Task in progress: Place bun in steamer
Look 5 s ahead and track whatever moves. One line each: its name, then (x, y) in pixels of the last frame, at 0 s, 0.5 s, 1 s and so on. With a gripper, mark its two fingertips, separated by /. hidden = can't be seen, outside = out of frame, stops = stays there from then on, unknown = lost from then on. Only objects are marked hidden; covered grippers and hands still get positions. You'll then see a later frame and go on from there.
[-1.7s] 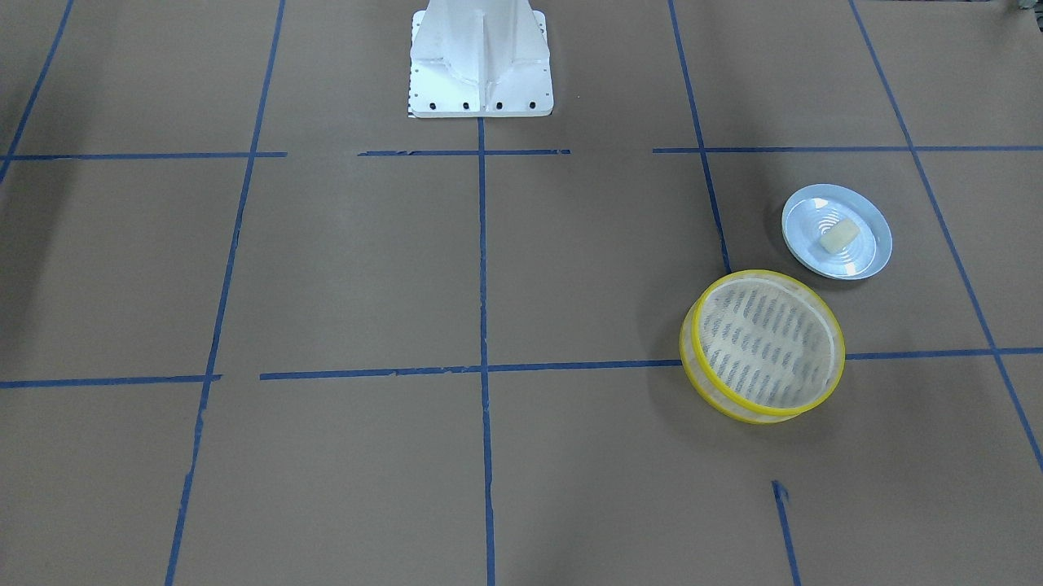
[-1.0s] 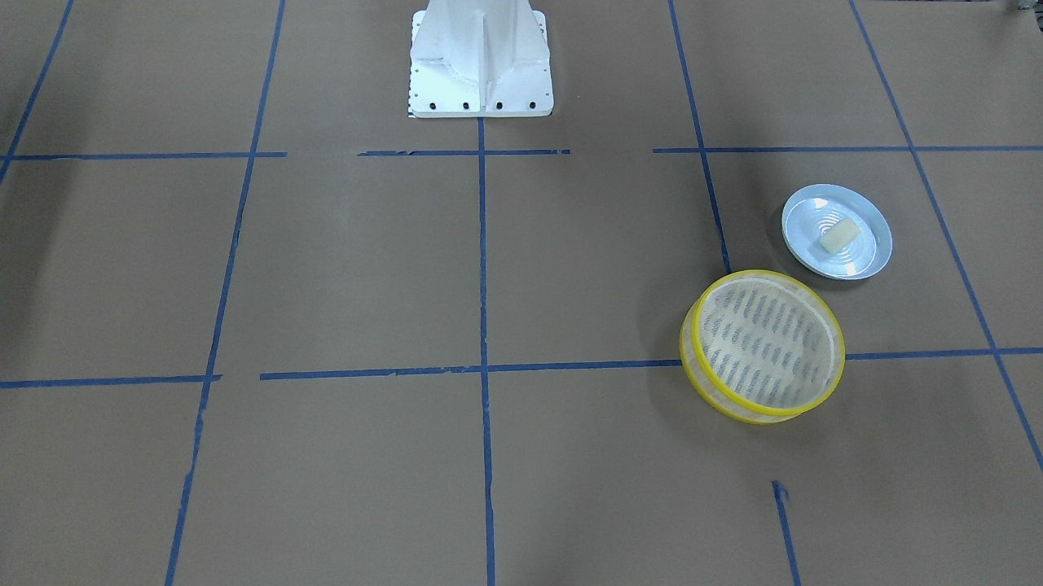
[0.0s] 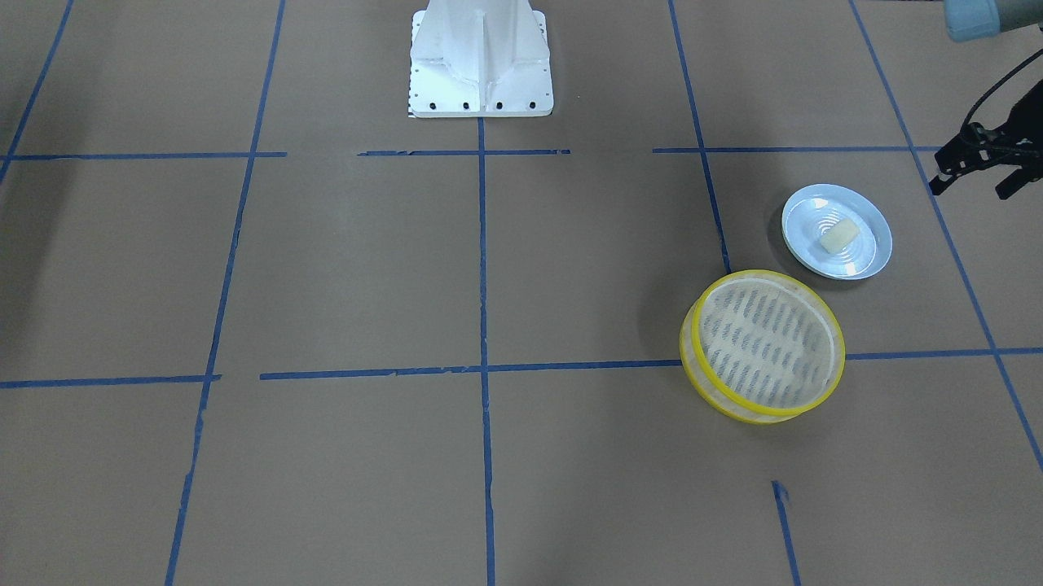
robot's left gripper: (997, 196)/(935, 192) (930, 210)/(873, 206) (907, 230)/(850, 227) (885, 237)/(830, 234) (879, 245)/(826, 241) (869, 243)/(817, 237) (865, 240)/(815, 234) (856, 241)/(821, 237) (847, 241)/(829, 239) (850, 228)/(834, 225) (906, 234)/(891, 233)

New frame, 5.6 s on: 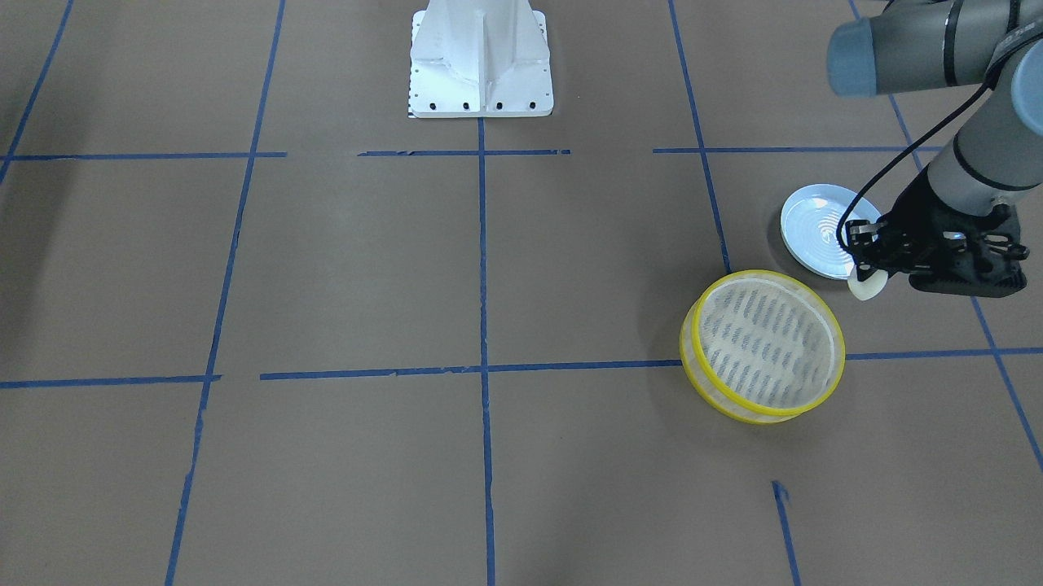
pale bun: (869, 283) (833, 301) (797, 319) (762, 337) stops
robot's left gripper: (879, 276)/(863, 275) (820, 324)/(806, 322) (777, 330)/(764, 328) (773, 333)/(758, 331) (791, 333)/(744, 326) (796, 327)/(736, 316) (864, 308)/(799, 297) outside/(989, 258) outside outside outside

